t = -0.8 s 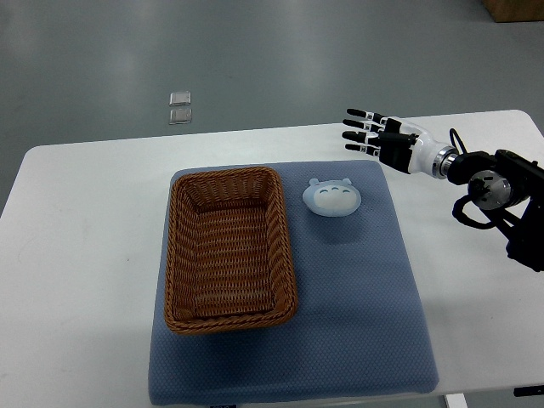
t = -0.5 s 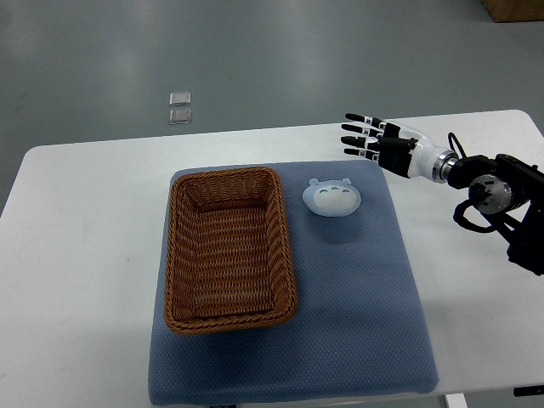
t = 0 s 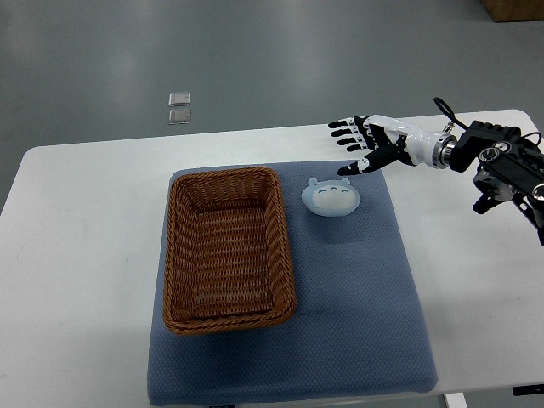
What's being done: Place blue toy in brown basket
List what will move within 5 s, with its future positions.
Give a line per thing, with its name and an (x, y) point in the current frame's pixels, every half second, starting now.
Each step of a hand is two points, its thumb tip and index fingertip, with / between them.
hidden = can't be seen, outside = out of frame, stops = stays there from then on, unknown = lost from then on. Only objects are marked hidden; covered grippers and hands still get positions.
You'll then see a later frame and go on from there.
light blue plush toy: (332, 198) (332, 198) (331, 191) (330, 183) (303, 183) (243, 209) (211, 241) stops
black and white five-fingered robot hand: (339, 172)/(329, 125) (348, 202)/(321, 157) (341, 193)/(320, 158) (333, 184)/(319, 159) (303, 183)/(289, 163) (244, 210)/(224, 191) (225, 243)/(191, 214) (255, 214)/(216, 164) (297, 156)/(277, 106) (362, 131)/(342, 97) (373, 137)/(354, 112)

